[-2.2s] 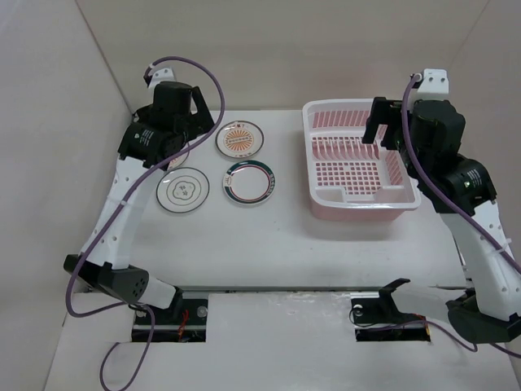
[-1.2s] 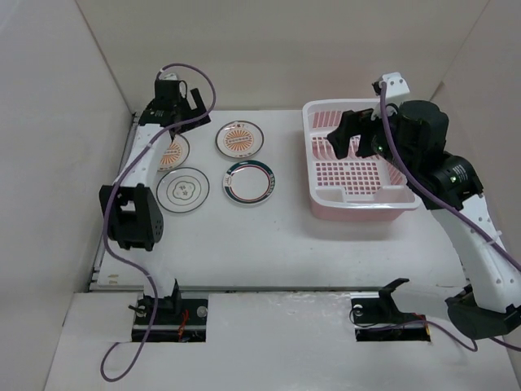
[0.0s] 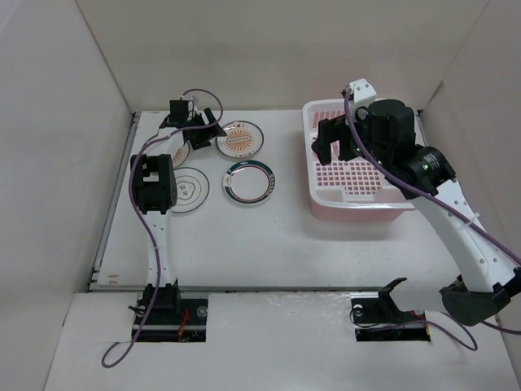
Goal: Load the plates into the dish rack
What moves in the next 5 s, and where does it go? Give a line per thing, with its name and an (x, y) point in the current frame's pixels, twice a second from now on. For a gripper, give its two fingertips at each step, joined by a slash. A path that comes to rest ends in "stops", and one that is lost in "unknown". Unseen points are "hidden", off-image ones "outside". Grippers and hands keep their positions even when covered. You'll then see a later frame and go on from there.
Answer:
orange sunburst plate: (239, 139) (239, 139) (239, 139) (237, 133) (241, 139) (248, 148) (255, 149) (254, 153) hidden (307, 124) (325, 131)
robot's left gripper: (211, 143)/(225, 135) (215, 143)/(224, 137) (219, 144)/(220, 143) (216, 131)/(217, 130) (205, 121)/(205, 120) (222, 143)/(223, 142) (230, 146)/(230, 145) (228, 147)/(229, 145) (240, 120)/(247, 92) (211, 122)/(237, 105) (196, 134)/(226, 123)
robot's right gripper: (313, 144)/(343, 133) (313, 144)/(343, 132) (313, 146)/(343, 134) (300, 160)/(329, 145) (271, 163)/(294, 140) (250, 171)/(264, 144) (249, 165)/(259, 148) (251, 162)/(254, 157) (260, 159)/(262, 157) (340, 108)/(343, 107) (321, 130)/(323, 130)

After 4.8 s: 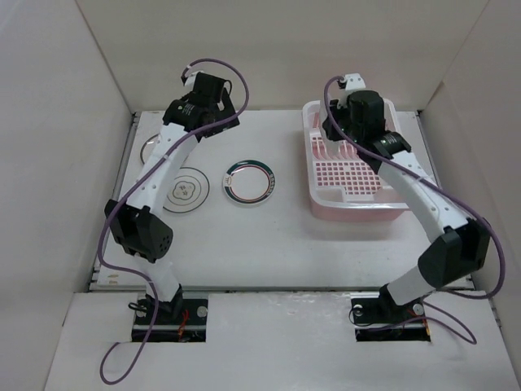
orange sunburst plate: (327, 127) (322, 137) (322, 137) (325, 133) (324, 136) stops
robot's left gripper: (200, 134)/(230, 123) (192, 139)/(223, 128) (191, 141)/(222, 131) (192, 145)/(222, 135) (192, 144)/(222, 135) (192, 144)/(222, 135) (192, 144)/(223, 135) (192, 144)/(223, 134) (192, 148)/(222, 139) (194, 153)/(223, 144) (210, 160)/(238, 157)
robot's right gripper: (325, 123)/(328, 123) (318, 132)/(321, 132) (320, 129)/(323, 129) (324, 123)/(326, 123) (322, 130)/(325, 130) (322, 129)/(325, 130) (322, 132)/(325, 132) (319, 132)/(328, 132) (316, 133)/(331, 133) (314, 121)/(340, 122) (325, 110)/(352, 103)

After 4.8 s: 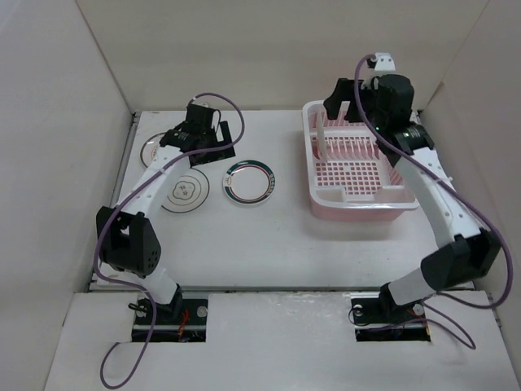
green-rimmed plate: (249, 182) (249, 182) (249, 182) (250, 182) (253, 184) (259, 182) (259, 169) (257, 157) (258, 150) (262, 143) (283, 122)
robot's left gripper: (202, 161)/(231, 154) (215, 149)/(241, 147) (230, 162)/(250, 160) (234, 166)/(249, 164) (238, 169)/(243, 169) (242, 171)/(243, 171) (238, 159)/(239, 159) (238, 147)/(239, 146) (237, 135)/(238, 134) (237, 138)/(238, 138) (232, 139)/(238, 133)
robot's right gripper: (324, 102)/(353, 101) (303, 136)/(326, 122) (302, 153)/(323, 133) (302, 155)/(322, 135) (301, 156)/(321, 136) (304, 155)/(324, 135) (293, 163)/(316, 142) (273, 184)/(292, 159) (257, 185)/(271, 159) (257, 170)/(266, 155) (259, 166)/(259, 165)

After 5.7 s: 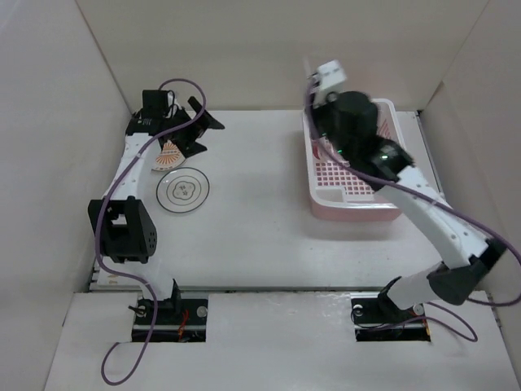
green-rimmed plate: (311, 94) (344, 110) (340, 129) (338, 135) stops
robot's left gripper: (207, 147)/(224, 126) (211, 149)/(232, 133) (204, 146)/(228, 132) (201, 145)/(226, 131) (201, 145)/(226, 131) (201, 145)/(226, 131) (198, 149)/(222, 135) (154, 177)/(173, 156) (149, 190)/(160, 166) (145, 184)/(154, 163) (151, 177)/(158, 161)
robot's right gripper: (307, 109)/(308, 108) (351, 110)/(353, 110) (340, 129)/(342, 129) (336, 137)/(337, 137) (337, 139)/(338, 139) (334, 142)/(342, 141) (333, 137)/(350, 136) (339, 113)/(367, 111) (293, 133)/(314, 122) (290, 137)/(309, 122) (287, 130)/(306, 112)

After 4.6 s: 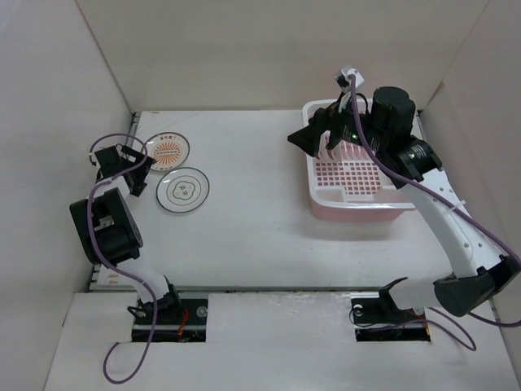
orange sunburst plate: (165, 152) (165, 152) (165, 152) (165, 151) (167, 148) (176, 139) (198, 127) (223, 127) (240, 129) (239, 140) (270, 123)
robot's left gripper: (145, 182)/(154, 161) (153, 177)/(161, 162) (150, 174)/(157, 160) (150, 170)/(154, 161) (149, 164)/(150, 163) (157, 143)/(158, 142) (175, 128)/(176, 127) (199, 126)/(200, 125) (214, 131)/(215, 129) (215, 131)/(217, 128) (213, 110)/(222, 90)
robot's right gripper: (288, 137)/(307, 121) (287, 130)/(306, 112) (285, 131)/(302, 112) (282, 133)/(298, 115) (282, 131)/(299, 112) (275, 132)/(294, 114) (258, 156)/(275, 132) (238, 174)/(251, 145) (239, 161)/(252, 136) (243, 155)/(244, 154) (256, 144)/(257, 143)

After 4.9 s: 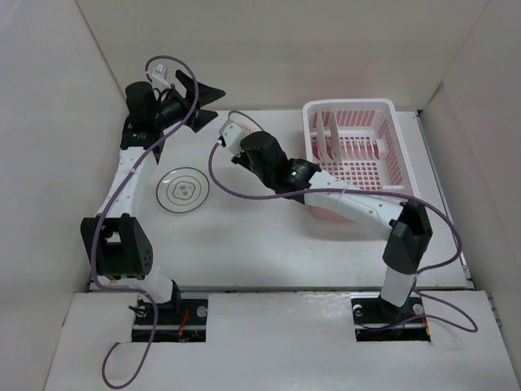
orange sunburst plate: (247, 134) (380, 69) (365, 108) (357, 129) (355, 134) (354, 135) stops
robot's left gripper: (216, 112)/(223, 91) (198, 119)/(226, 105) (182, 128)/(209, 113) (178, 133)/(207, 119) (180, 134)/(208, 121) (182, 137)/(211, 124) (183, 135)/(211, 122) (183, 135)/(212, 122) (184, 135)/(212, 123) (166, 182)/(186, 162) (176, 221)/(190, 197)
robot's right gripper: (253, 148)/(253, 147) (367, 82)/(368, 82) (364, 114)/(365, 114) (355, 134)/(356, 134) (353, 136)/(354, 136) (353, 134)/(354, 134) (352, 138)/(353, 138) (352, 137)/(359, 137) (348, 131)/(366, 131) (343, 107)/(371, 106) (295, 132)/(319, 125)

